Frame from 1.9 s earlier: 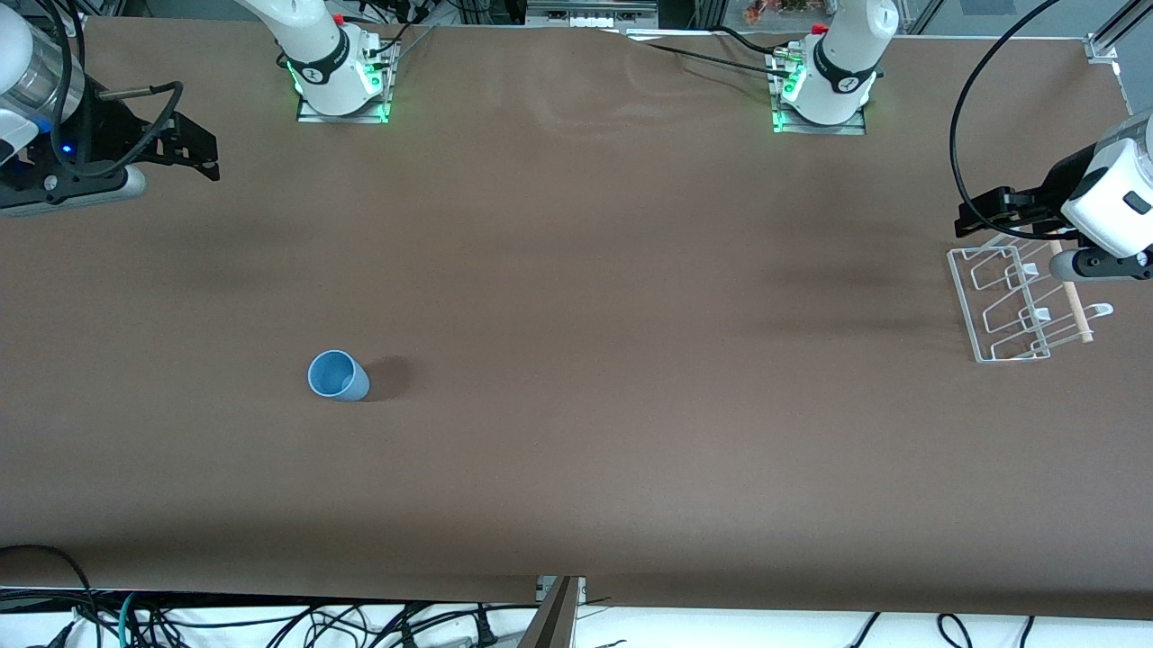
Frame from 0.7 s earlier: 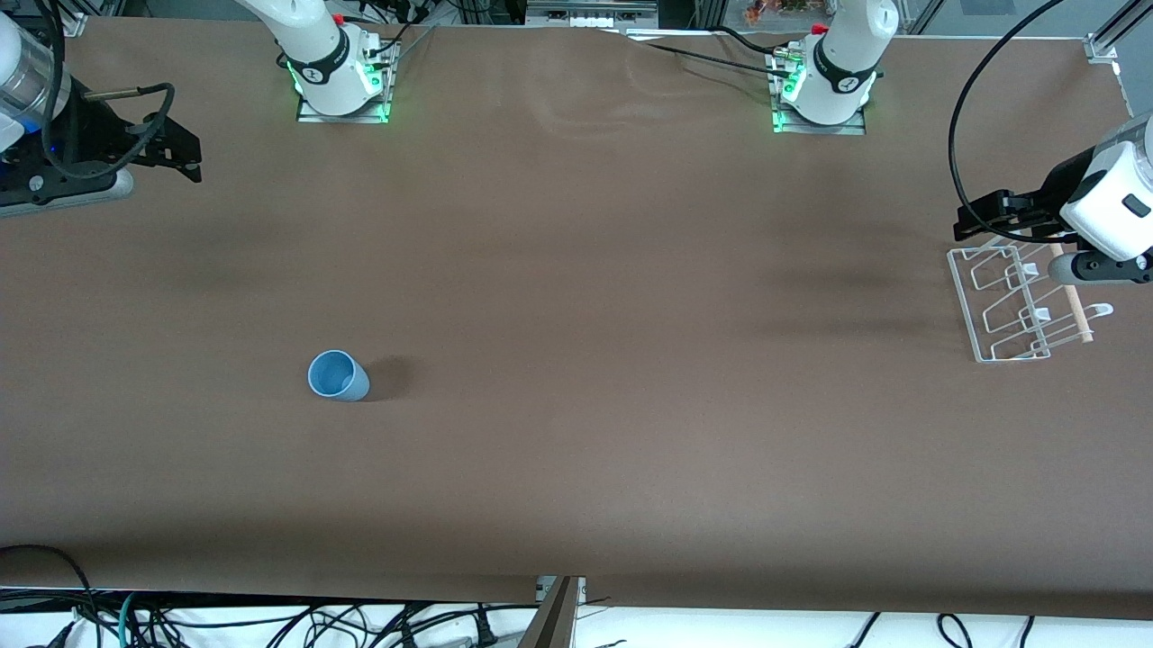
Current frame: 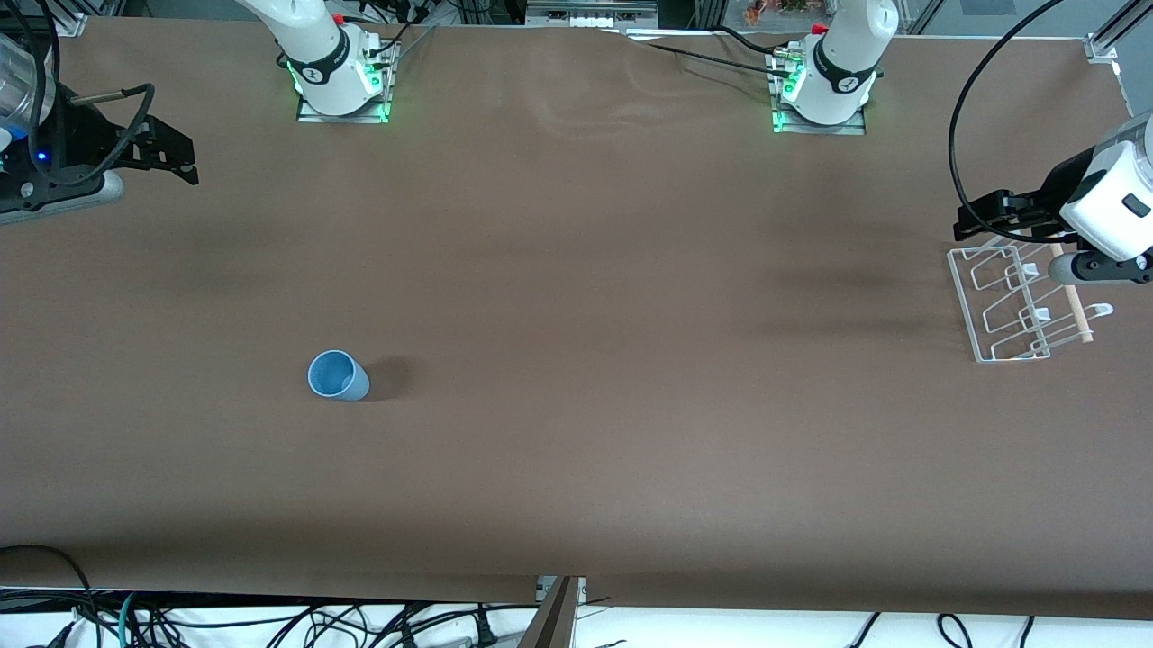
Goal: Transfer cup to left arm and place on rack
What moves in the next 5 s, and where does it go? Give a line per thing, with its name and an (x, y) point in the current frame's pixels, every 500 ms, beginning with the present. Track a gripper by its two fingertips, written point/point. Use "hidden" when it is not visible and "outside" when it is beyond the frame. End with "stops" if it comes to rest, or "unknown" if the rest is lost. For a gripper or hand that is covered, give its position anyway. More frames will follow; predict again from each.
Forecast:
blue plastic cup: (339, 376) (339, 376) (339, 376) (339, 376) (339, 376) (339, 376) (339, 376) (339, 376) (339, 376) (349, 365) (416, 339)
robot's left gripper: (958, 232)/(1030, 231) (958, 232)/(1030, 231) (959, 233)/(1031, 231) (958, 238)/(1029, 236) (955, 238)/(1027, 237) (955, 239)/(1026, 238) (942, 240)/(1012, 240) (921, 244)/(988, 259) (915, 249)/(976, 284) (900, 243)/(949, 293) (879, 243)/(907, 309)
robot's right gripper: (116, 194)/(192, 178) (120, 196)/(193, 180) (113, 197)/(185, 182) (119, 203)/(190, 189) (145, 233)/(212, 219) (198, 281)/(257, 269) (252, 339)/(305, 331) (279, 380)/(331, 373) (294, 376)/(335, 371) (327, 363)/(329, 363) (375, 337)/(377, 337)

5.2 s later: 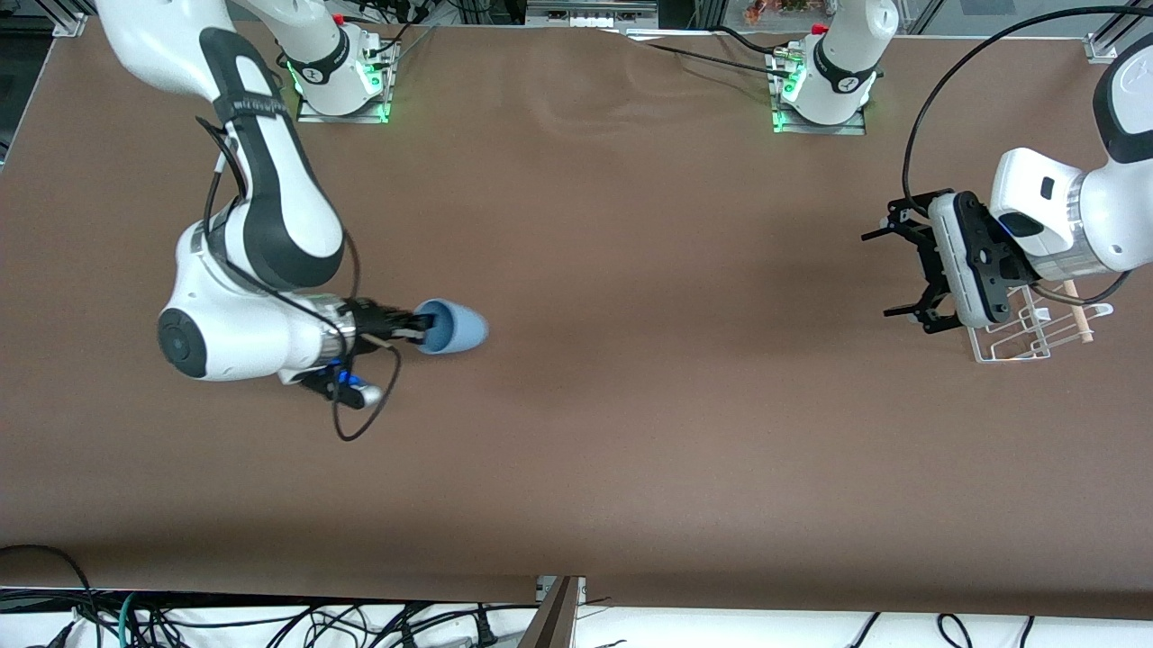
blue plastic cup: (450, 328) (589, 286) (670, 282) (692, 281) (697, 276) (699, 275) (690, 276) (679, 277) (701, 285) (794, 308) (926, 329)
robot's left gripper: (867, 241)/(888, 309) (836, 245)/(846, 315) (767, 233)/(776, 304) (735, 232)/(747, 302) (730, 243)/(749, 312) (706, 239)/(727, 308) (693, 264)/(710, 329) (677, 269)/(689, 315) (692, 273)/(705, 320) (768, 283)/(785, 331) (946, 308)/(969, 351)
robot's right gripper: (430, 317)/(432, 318) (573, 264)/(575, 266) (659, 253)/(660, 256) (682, 250)/(682, 254) (688, 245)/(689, 248) (689, 245)/(689, 248) (681, 256)/(682, 260) (679, 242)/(685, 270) (633, 251)/(640, 318) (509, 261)/(518, 327) (321, 217)/(348, 249)

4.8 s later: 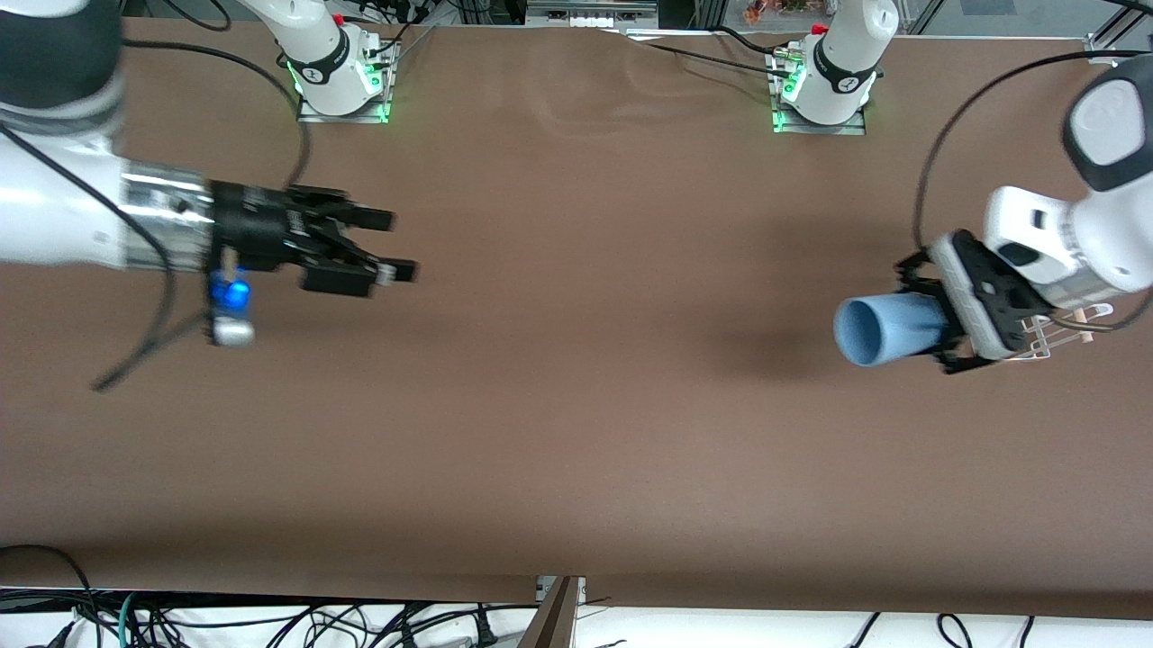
blue plastic cup: (890, 328) (986, 332) (1083, 336) (1106, 329) (1092, 287) (1075, 254) (1059, 229) (1044, 219) (1016, 235) (989, 250) hidden
robot's left gripper: (889, 308)/(910, 353) (1031, 304)/(1055, 346) (1128, 290)/(1150, 333) (1136, 310)/(1144, 353) (1122, 266)/(1127, 307) (1098, 219)/(1100, 258) (1090, 203)/(1091, 240) (1081, 202)/(1085, 237) (1057, 210)/(1062, 243) (1045, 215)/(1061, 261) (1012, 239)/(1064, 275)
robot's right gripper: (388, 224)/(410, 269) (244, 220)/(295, 230) (184, 244)/(250, 246) (191, 248)/(258, 246) (198, 252)/(265, 249) (197, 253)/(265, 248) (194, 253)/(263, 247) (198, 250)/(267, 244) (193, 225)/(261, 219) (193, 239)/(262, 233) (183, 246)/(254, 239)

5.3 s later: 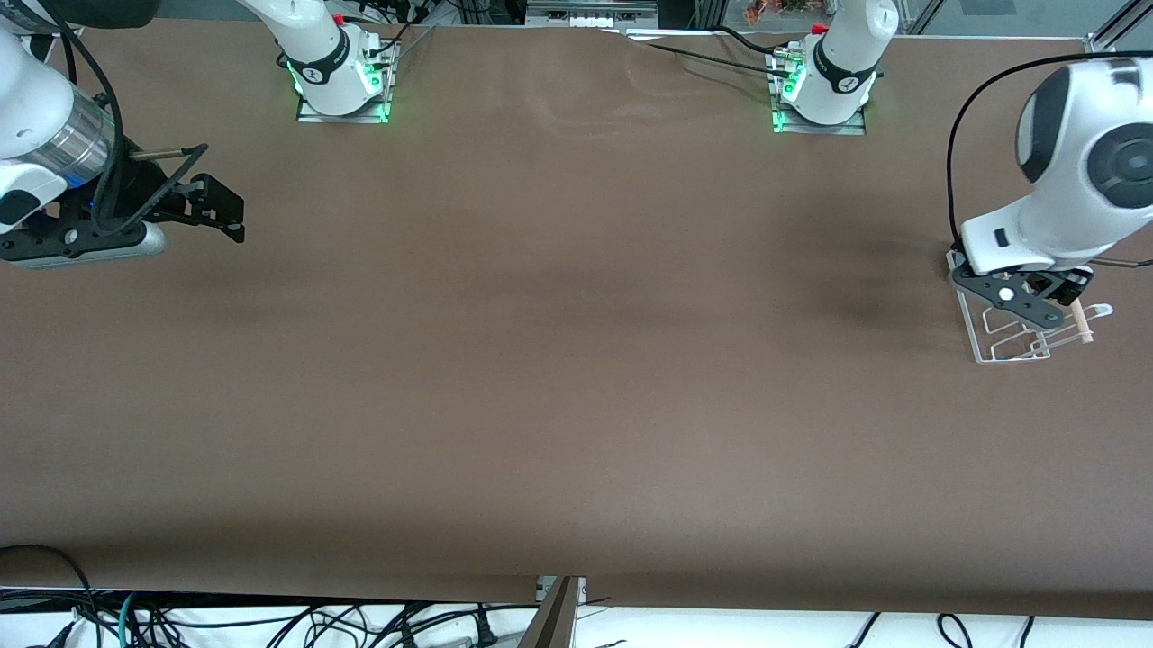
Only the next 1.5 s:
robot's left gripper: (970, 263)/(1032, 294) (971, 266)/(1046, 284) (988, 257)/(1062, 262) (972, 263)/(1043, 267)
robot's right gripper: (164, 245)/(238, 236) (145, 238)/(220, 230) (133, 235)/(209, 226) (130, 237)/(207, 229)

